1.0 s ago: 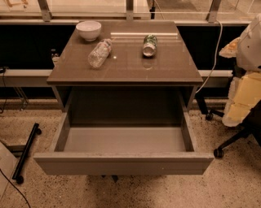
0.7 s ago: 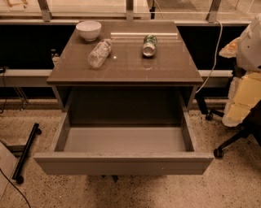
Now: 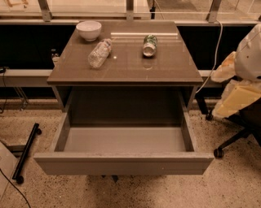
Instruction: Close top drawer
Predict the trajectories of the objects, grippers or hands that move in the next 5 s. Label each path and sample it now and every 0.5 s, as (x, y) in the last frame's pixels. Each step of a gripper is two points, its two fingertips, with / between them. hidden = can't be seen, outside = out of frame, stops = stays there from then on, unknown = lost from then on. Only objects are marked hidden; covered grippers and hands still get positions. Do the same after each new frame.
grey top drawer: (125, 132) (125, 132) (125, 132) (125, 132) (125, 132) (125, 132) (125, 128) (125, 126) (125, 124) (125, 115) (126, 109)
robot gripper: (212, 77)/(214, 115) (203, 105)/(204, 115) (199, 119)/(199, 123) (195, 130)/(196, 135) (188, 146)/(190, 151) (184, 159)/(185, 164) (182, 163)/(183, 167) (180, 162)/(181, 165) (177, 158)/(178, 162) (174, 153)/(175, 156) (171, 149)/(172, 152)

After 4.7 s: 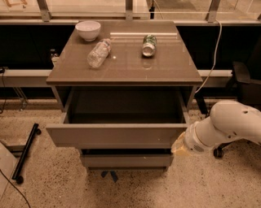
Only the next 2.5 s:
grey top drawer: (125, 110) (126, 109) (126, 107) (126, 104) (126, 102) (126, 96)
robot gripper: (171, 149)/(172, 152) (171, 149)/(172, 152) (167, 142)/(168, 145) (163, 136)/(164, 139) (159, 128)/(159, 131) (161, 120)/(156, 135)

